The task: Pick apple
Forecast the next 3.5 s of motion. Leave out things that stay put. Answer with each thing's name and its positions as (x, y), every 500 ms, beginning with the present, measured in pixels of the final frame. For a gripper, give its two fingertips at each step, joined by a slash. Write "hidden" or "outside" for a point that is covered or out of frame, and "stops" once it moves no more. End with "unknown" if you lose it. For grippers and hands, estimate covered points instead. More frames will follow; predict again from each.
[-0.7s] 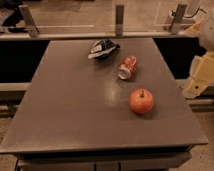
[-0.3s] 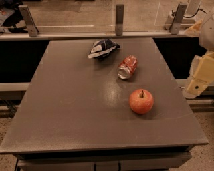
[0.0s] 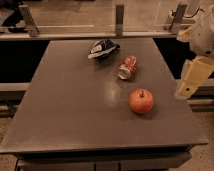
red apple: (141, 101) (141, 101) (141, 101) (141, 101) (141, 104) (141, 107) (144, 97) (147, 88)
robot gripper: (180, 97)/(178, 38) (171, 106)/(169, 55) (159, 117)/(156, 68) (148, 125)/(142, 77) (140, 125)/(135, 88) (136, 123)/(132, 97) (140, 113)/(135, 88) (143, 104)/(137, 79)

